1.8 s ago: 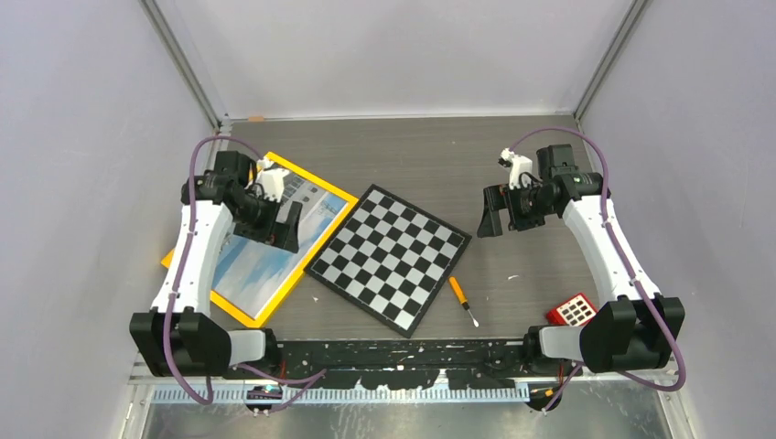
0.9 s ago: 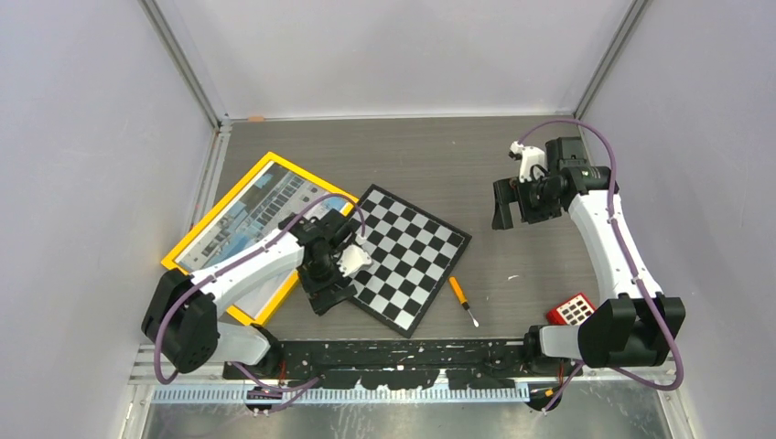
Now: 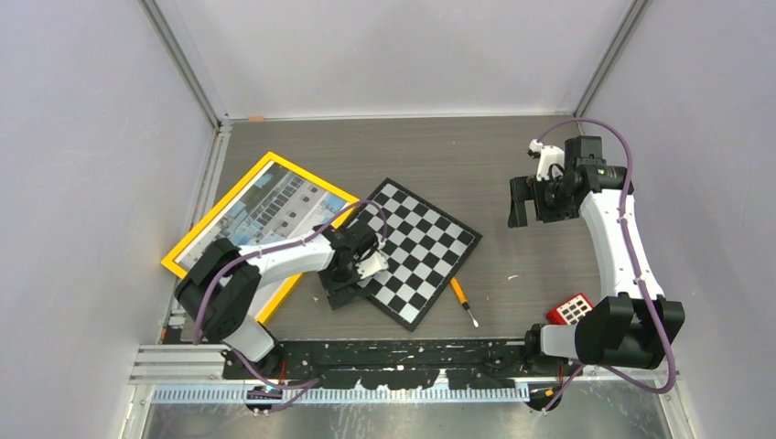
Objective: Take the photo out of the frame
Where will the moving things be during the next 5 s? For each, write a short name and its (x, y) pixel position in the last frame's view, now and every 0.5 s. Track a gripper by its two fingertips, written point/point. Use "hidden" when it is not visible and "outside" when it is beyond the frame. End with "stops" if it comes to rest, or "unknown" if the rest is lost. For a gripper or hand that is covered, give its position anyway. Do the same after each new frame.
yellow picture frame: (261, 235) (261, 235) (261, 235) (261, 235) (261, 235) (261, 235) (261, 235) (261, 235) (270, 235) (294, 232) (299, 230)
black and white chessboard: (400, 251) (433, 232) (465, 211) (494, 192) (507, 183) stops
robot's left gripper: (323, 272)/(336, 304) (358, 244)/(376, 272) (399, 225)/(420, 247) (431, 204)/(453, 224) (443, 197)/(465, 216) (361, 191)/(389, 205) (277, 237)/(304, 253) (288, 269)/(311, 285) (303, 269)/(325, 285) (349, 245)/(373, 253) (305, 253)/(320, 279)
robot's right gripper: (511, 224)/(544, 219) (522, 225)/(555, 227) (535, 227)/(567, 232) (541, 229)/(572, 233) (538, 218)/(568, 223) (502, 195)/(530, 196) (450, 198)/(477, 196) (447, 206)/(473, 207) (449, 209)/(476, 209) (447, 209)/(474, 213) (436, 206)/(462, 212)

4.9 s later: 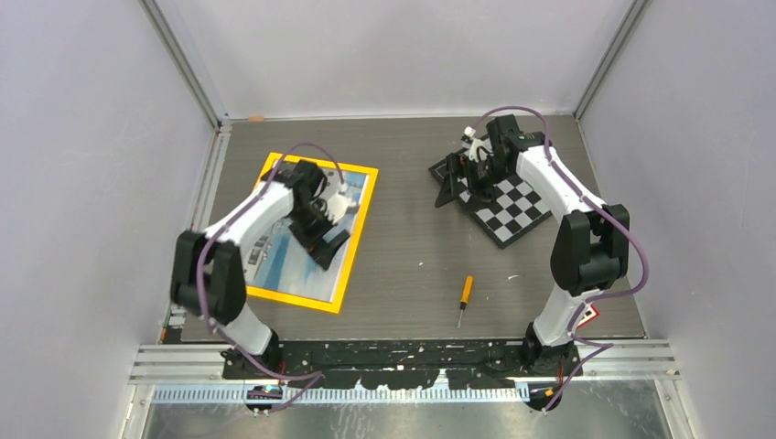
yellow picture frame: (299, 230) (299, 230) (299, 230) (322, 225) (350, 217) (350, 217) (350, 217) (350, 221) (349, 229) (353, 235) (352, 236)
robot's left gripper: (312, 246)/(329, 268) (300, 288)/(298, 314) (310, 298)/(309, 307) (374, 268)/(376, 274) (414, 242)/(434, 253) (320, 158)/(345, 157) (295, 156)/(322, 156) (290, 164)/(316, 167) (278, 196)/(300, 201) (267, 249)/(288, 257) (271, 232)/(293, 251)
robot's right gripper: (437, 205)/(462, 211) (436, 211)/(462, 217) (442, 210)/(468, 216) (465, 195)/(491, 204) (468, 216)/(495, 226) (435, 246)/(462, 251) (416, 276)/(443, 274) (409, 288)/(436, 282) (408, 257)/(435, 255) (410, 218)/(437, 218) (407, 200)/(433, 202)

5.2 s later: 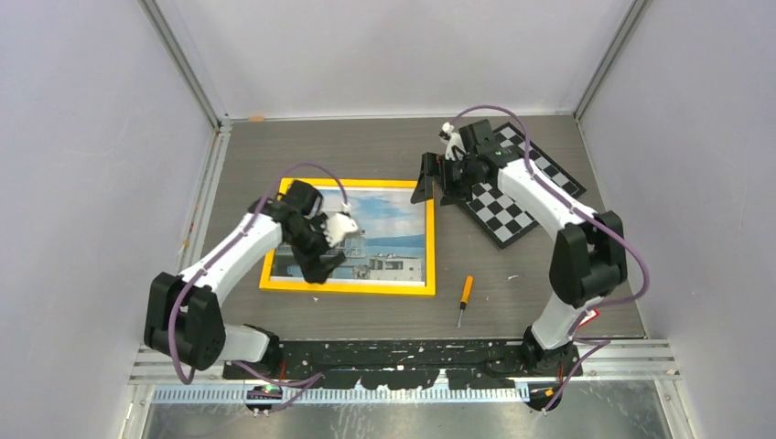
yellow picture frame: (352, 236) (352, 236) (352, 236) (353, 238) (354, 237) (355, 224) (384, 201) (411, 176) (411, 167) (405, 163) (401, 163)
robot's left gripper: (313, 254)/(325, 280) (350, 275)/(352, 301) (355, 286)/(355, 292) (360, 284)/(360, 289) (364, 278)/(365, 284) (363, 257)/(367, 273) (331, 210)/(354, 239) (311, 201)/(343, 218) (326, 185)/(355, 202) (394, 199)/(420, 236) (412, 190)/(432, 217)
robot's right gripper: (413, 201)/(440, 203) (431, 225)/(456, 233) (433, 241)/(459, 250) (427, 241)/(448, 255) (415, 238)/(427, 258) (418, 225)/(421, 230) (440, 198)/(446, 202) (459, 159)/(466, 161) (454, 153)/(462, 154) (445, 153)/(453, 156) (440, 155)/(447, 159)

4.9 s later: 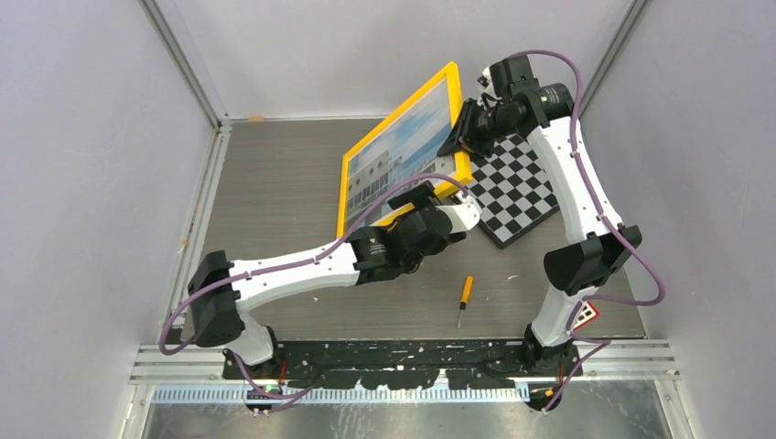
yellow picture frame: (401, 163) (399, 164) (396, 158) (363, 137) (323, 130) (310, 147) (333, 186) (344, 206) (346, 211) (346, 221) (347, 233)
robot's left gripper: (412, 193)/(433, 223) (408, 193)/(417, 204) (399, 185)/(405, 192) (374, 163)/(383, 170) (317, 137)/(327, 137) (266, 164)/(272, 160) (288, 219)/(291, 213) (294, 239)/(296, 231) (296, 245)/(298, 237) (292, 279)/(306, 251) (246, 225)/(276, 207)
robot's right gripper: (440, 154)/(448, 158) (437, 158)/(444, 162) (431, 155)/(446, 167) (437, 118)/(462, 139) (443, 121)/(467, 142) (449, 137)/(472, 153) (438, 191)/(459, 211) (411, 231)/(433, 248) (405, 242)/(412, 248) (407, 237)/(412, 242) (415, 250)/(421, 254)

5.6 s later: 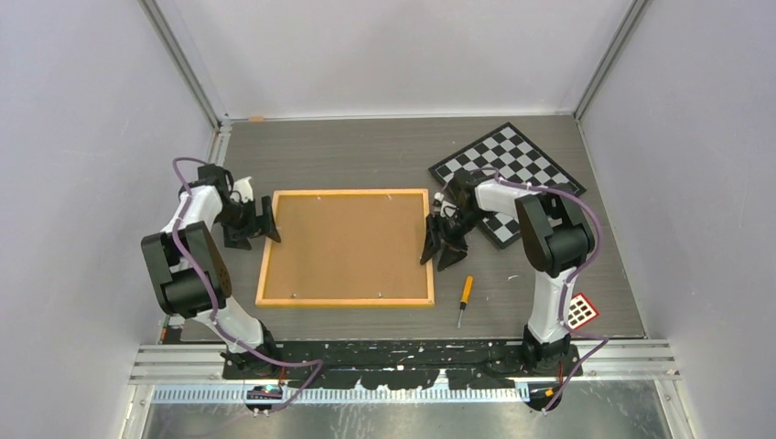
orange-handled screwdriver: (464, 300) (464, 300) (464, 300) hidden hidden hidden (436, 175) (431, 186) (422, 203) hidden hidden
robot's left gripper: (252, 247)/(279, 239) (267, 244)/(288, 239) (281, 237)/(302, 231) (266, 203)/(295, 200) (257, 191)/(289, 185) (240, 159)/(276, 160) (248, 136)/(282, 140) (358, 158)/(372, 200) (408, 211)/(391, 247) (426, 205)/(410, 229) (429, 217)/(417, 231)
robot's right gripper: (422, 262)/(437, 268) (434, 243)/(456, 242) (468, 275)/(474, 250) (478, 309)/(465, 283) (470, 308)/(453, 287) (469, 305)/(466, 302) (440, 248)/(442, 245) (425, 175)/(428, 177) (420, 201)/(422, 204) (416, 209)/(418, 213) (414, 209)/(416, 213)

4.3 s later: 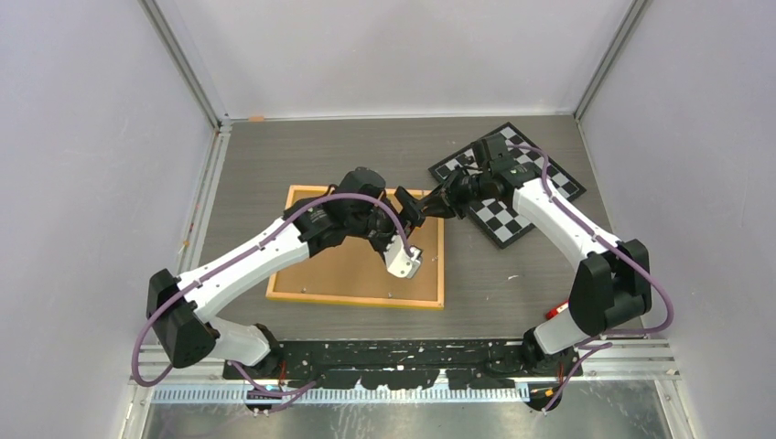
orange-handled screwdriver: hidden hidden hidden hidden (365, 181) (370, 186) (370, 192) (373, 199) (373, 203) (331, 194) hidden
robot's left gripper: (424, 206)/(406, 234) (430, 215)/(415, 233) (425, 213)/(417, 221) (413, 208)/(411, 212) (368, 168)/(371, 172) (365, 173)/(368, 174) (366, 181)/(369, 182) (363, 193)/(368, 195) (370, 200)/(373, 202) (336, 185)/(340, 186) (300, 196)/(305, 200)
robot's right gripper: (416, 209)/(419, 213) (415, 209)/(417, 213) (414, 209)/(416, 213) (416, 188)/(432, 214) (433, 162)/(453, 169) (387, 214)/(402, 192) (388, 217)/(390, 210) (394, 217)/(394, 217) (397, 218)/(397, 218) (396, 226)/(409, 192) (426, 209)/(453, 200)

